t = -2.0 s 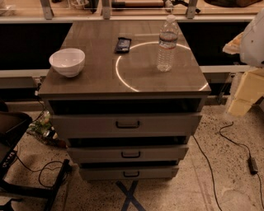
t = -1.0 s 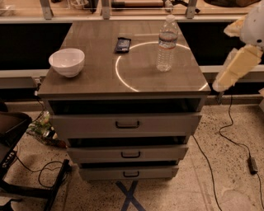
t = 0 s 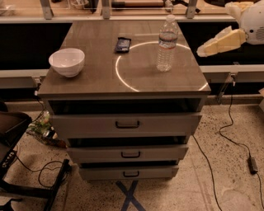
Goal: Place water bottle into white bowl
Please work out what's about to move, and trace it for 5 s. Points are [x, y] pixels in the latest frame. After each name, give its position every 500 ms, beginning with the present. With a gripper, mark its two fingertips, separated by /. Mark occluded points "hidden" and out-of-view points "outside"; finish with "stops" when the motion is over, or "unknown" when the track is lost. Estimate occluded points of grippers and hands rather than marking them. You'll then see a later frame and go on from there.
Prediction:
robot gripper: [199, 52]/[226, 6] [195, 54]/[224, 10] [186, 54]/[217, 19] [179, 54]/[210, 26] [174, 56]/[203, 31] [169, 57]/[197, 34] [164, 55]/[191, 32] [159, 52]/[181, 31] [158, 44]/[169, 36] [159, 45]/[167, 37] [157, 46]/[165, 38]

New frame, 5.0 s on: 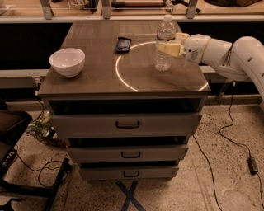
clear plastic water bottle: [165, 44] [149, 33] [134, 22] [115, 16] [92, 19] [75, 18] [59, 18] [56, 23] [58, 28] [60, 33] [63, 38]
robot gripper: [157, 46]/[165, 38] [141, 35]/[149, 27] [125, 25]/[133, 17] [106, 19]/[114, 10] [82, 22]/[91, 13] [63, 21]/[73, 12] [47, 22]/[57, 13] [45, 26]/[55, 16] [47, 31]/[57, 21] [51, 36]/[60, 26] [55, 42]/[64, 32]

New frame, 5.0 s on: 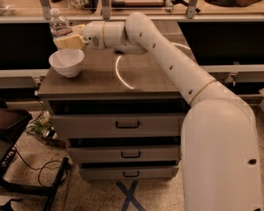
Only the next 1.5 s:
clear plastic water bottle: [63, 38] [65, 43] stops
robot gripper: [55, 42]/[64, 32] [58, 47]/[67, 37] stops

